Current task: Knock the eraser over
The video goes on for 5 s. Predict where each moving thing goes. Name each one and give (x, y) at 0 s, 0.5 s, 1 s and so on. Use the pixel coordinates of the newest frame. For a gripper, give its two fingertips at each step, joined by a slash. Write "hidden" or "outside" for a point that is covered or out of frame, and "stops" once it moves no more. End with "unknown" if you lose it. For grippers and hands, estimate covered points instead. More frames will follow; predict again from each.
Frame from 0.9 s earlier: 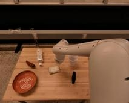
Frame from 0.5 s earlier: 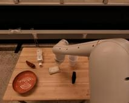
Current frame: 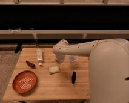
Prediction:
black eraser: (74, 78) (74, 78) (74, 78) (74, 78) (74, 78) (74, 78) (74, 78) (74, 78) (74, 78) (74, 78) (71, 79)
robot's right gripper: (60, 63)/(58, 68) (60, 63)/(58, 68) (60, 63)/(58, 68) (59, 63)/(58, 67) (61, 60)/(59, 65) (67, 57)/(61, 69) (76, 61)/(68, 73) (79, 67)/(70, 78) (78, 72)/(67, 80) (78, 74)/(67, 82) (72, 75)/(61, 84)

